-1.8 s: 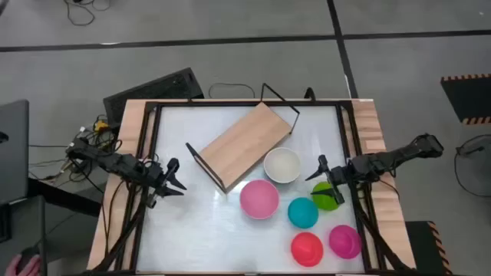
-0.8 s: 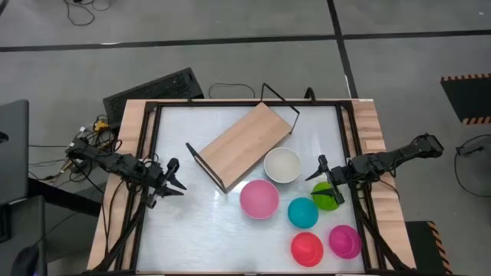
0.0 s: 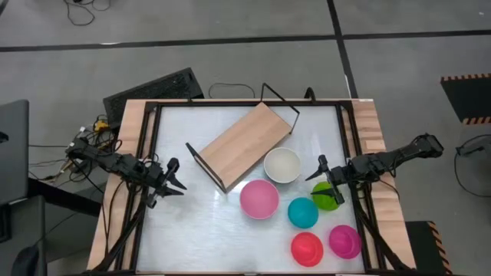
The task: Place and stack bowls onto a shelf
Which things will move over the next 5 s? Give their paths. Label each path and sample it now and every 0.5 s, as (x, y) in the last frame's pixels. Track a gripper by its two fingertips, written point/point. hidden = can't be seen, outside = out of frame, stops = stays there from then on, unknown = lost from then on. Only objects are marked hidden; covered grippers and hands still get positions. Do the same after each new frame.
robot's left gripper: (186, 190)/(184, 194) (188, 184)/(186, 188) (188, 167)/(187, 168) (173, 137)/(171, 137) (147, 105)/(145, 106) (141, 95)/(139, 96) (141, 91)/(140, 92) (146, 94)/(146, 95) stops
robot's right gripper: (310, 194)/(305, 181) (310, 194)/(305, 181) (308, 189)/(304, 175) (336, 146)/(329, 136) (356, 117)/(353, 105) (367, 90)/(369, 82) (334, 107)/(342, 97) (307, 140)/(316, 130) (303, 158)/(314, 151) (298, 166)/(309, 160) (298, 165)/(303, 162)

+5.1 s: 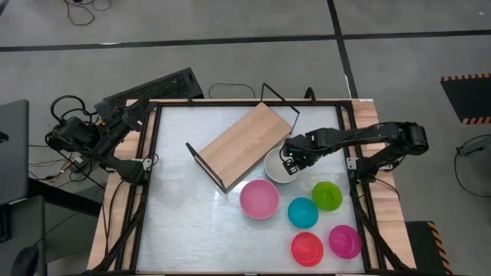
white bowl: (282, 166) (282, 172) (279, 165) (272, 149) (258, 135) (235, 136) (232, 155) (230, 153) stops
robot's right gripper: (299, 165)/(302, 163) (296, 162)/(296, 162) (294, 157)/(295, 157) (286, 137)/(286, 137) (270, 126)/(271, 125) (246, 127)/(247, 126) (244, 145)/(245, 144) (241, 142)/(242, 141) stops

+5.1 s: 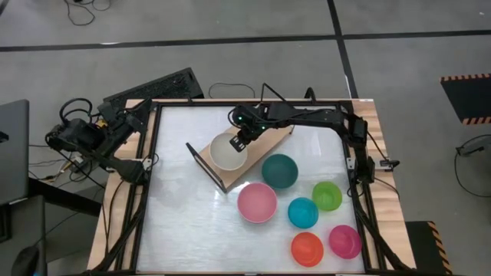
dark teal bowl: (279, 171) (279, 171) (279, 171) (279, 171) (279, 171) (279, 171) (279, 171) (280, 168) (283, 161) (262, 147) (239, 142)
robot's left gripper: (149, 98)/(151, 99) (150, 98)/(151, 99) (150, 98)/(151, 99) (150, 99)/(152, 100) (157, 104)/(159, 107) (178, 121)/(181, 127) (185, 134)/(188, 138) stops
robot's right gripper: (239, 141)/(240, 140) (239, 142)/(240, 141) (238, 142)/(241, 140) (237, 138)/(245, 131) (293, 133)/(303, 125) (310, 158)/(320, 154) (296, 169)/(306, 165) (293, 173)/(300, 171) (303, 163)/(303, 163) (277, 138)/(277, 138) (248, 131)/(248, 130)

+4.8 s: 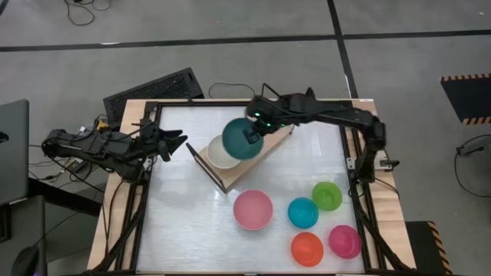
dark teal bowl: (242, 139) (233, 146) (229, 140) (225, 145) (225, 146) stops
robot's right gripper: (256, 129)/(257, 129) (245, 137)/(245, 136) (241, 131)/(241, 131) (237, 136)/(237, 136) (237, 137)/(238, 137) (236, 138)/(240, 135) (233, 129)/(236, 127) (233, 133)/(233, 133) (235, 129)/(235, 129) (231, 130)/(231, 130) (231, 130)/(231, 130)

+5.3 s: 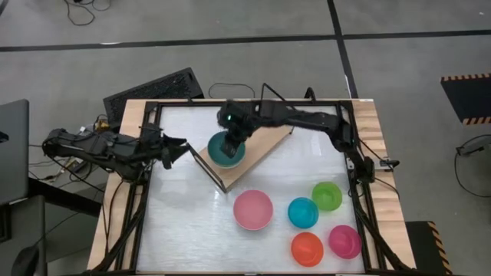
robot's left gripper: (187, 141)/(191, 146) (191, 143)/(195, 149) (189, 142)/(194, 147) (189, 140)/(194, 145) (185, 133)/(187, 138) (165, 122)/(165, 126) (164, 123)/(163, 127) (162, 119)/(162, 121) (164, 127)/(166, 127) (162, 123)/(164, 124) (162, 123)/(164, 124)
robot's right gripper: (225, 144)/(225, 144) (218, 159)/(218, 159) (215, 159)/(215, 158) (215, 160)/(215, 159) (213, 148)/(213, 148) (256, 139)/(257, 138) (292, 162)/(294, 160) (304, 154)/(305, 152) (306, 154)/(306, 152) (309, 143)/(309, 141) (308, 145)/(307, 137)

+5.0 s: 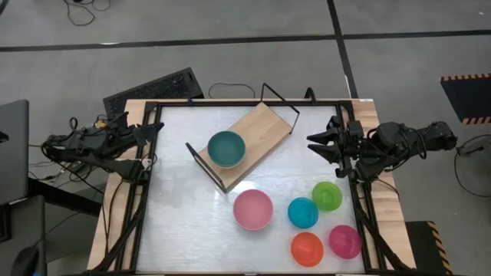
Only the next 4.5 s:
robot's right gripper: (308, 145)/(307, 137) (310, 147)/(308, 136) (317, 136)/(315, 125) (316, 115)/(317, 106) (323, 172)/(313, 162) (307, 185)/(298, 175) (310, 179)/(301, 169) (307, 122)/(304, 114) (319, 96)/(317, 90) (318, 115)/(314, 106)

